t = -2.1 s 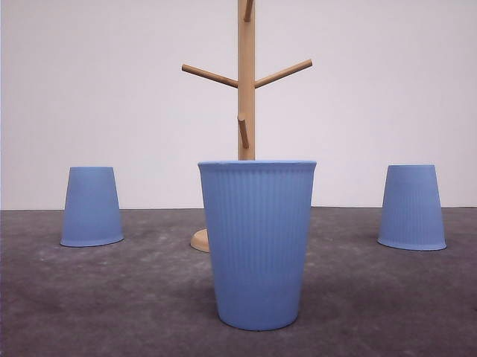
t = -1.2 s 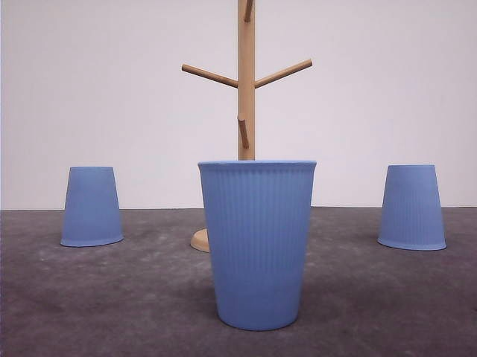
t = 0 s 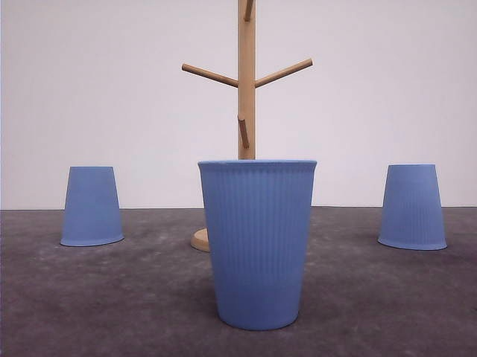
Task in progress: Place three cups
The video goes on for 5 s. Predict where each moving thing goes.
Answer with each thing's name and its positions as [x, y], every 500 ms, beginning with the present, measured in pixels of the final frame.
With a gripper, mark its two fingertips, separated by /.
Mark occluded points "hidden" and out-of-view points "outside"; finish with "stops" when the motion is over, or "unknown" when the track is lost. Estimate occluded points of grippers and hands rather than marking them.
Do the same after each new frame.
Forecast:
blue ribbed cup: [92, 207] [92, 207] [92, 207] [100, 176] [114, 125] [128, 73] [158, 60] [181, 65] [190, 85] [193, 91] [194, 91]
robot's left gripper: outside outside/[40, 138] [27, 170]/[76, 156] [66, 190]/[108, 183] [87, 184]/[100, 182] [120, 93]/[130, 87] [142, 11]/outside [175, 52]/[182, 40] [179, 78]/[198, 48] [152, 73]/[174, 47] [78, 34]/[109, 22]
robot's right gripper: outside [454, 135]/outside [454, 135]/outside [452, 133]/outside [451, 131]/outside [451, 131]/outside [451, 131]/outside [451, 131]/outside [451, 131]/outside [447, 129]/outside [420, 136]/[473, 153]

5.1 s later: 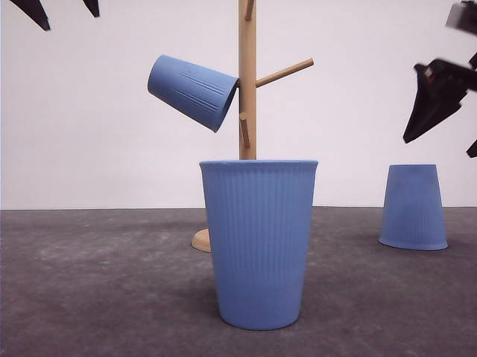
blue ribbed cup: [411, 208] [405, 201] [399, 195] [387, 172] [350, 81] [317, 43] [305, 76] [302, 88] stops
blue ribbed cup: [257, 243] [257, 243] [257, 243] [257, 243] [257, 243] [257, 243] [257, 243] [256, 242] [248, 238] [239, 234] [249, 94]
robot's left gripper: [60, 29]/[94, 20] [4, 39]/[45, 34] outside outside outside outside outside/[1, 13] [9, 23]/outside [159, 123]/[201, 87] [207, 235]/[225, 227] [222, 158]/[222, 158]
robot's right gripper: [415, 142]/[467, 158] [392, 172]/[438, 184] [388, 192]/[415, 200] [375, 149]/[387, 157] outside [311, 13]/[318, 27] [291, 30]/[306, 57] [297, 12]/[314, 48] outside/[461, 1] outside outside

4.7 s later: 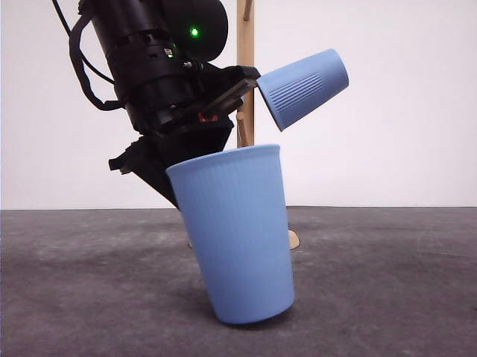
blue ribbed cup: [236, 233] [257, 1] hidden hidden hidden [306, 24] [289, 95] [263, 138] [259, 146] [253, 147] [253, 147]
robot's left gripper: [222, 243]/[222, 243] [237, 21]/[237, 21] outside outside outside outside [56, 40]/[80, 29] [55, 41]/[79, 30] [55, 41]/[79, 30] [50, 45]/[74, 34] outside/[20, 52]
robot's right gripper: outside outside outside outside outside outside [281, 87]/[309, 100] [255, 136]/[283, 142] [239, 126]/[286, 136] [240, 102]/[286, 115] [380, 4]/[426, 16]

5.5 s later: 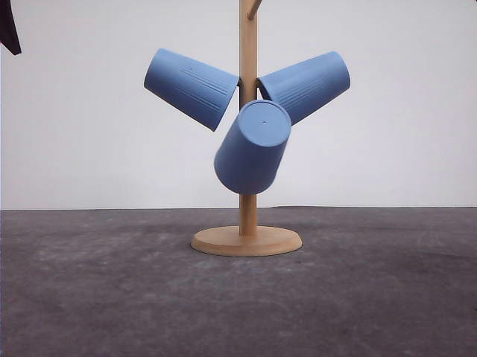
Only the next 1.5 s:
robot's left gripper: outside/[6, 55] outside outside outside

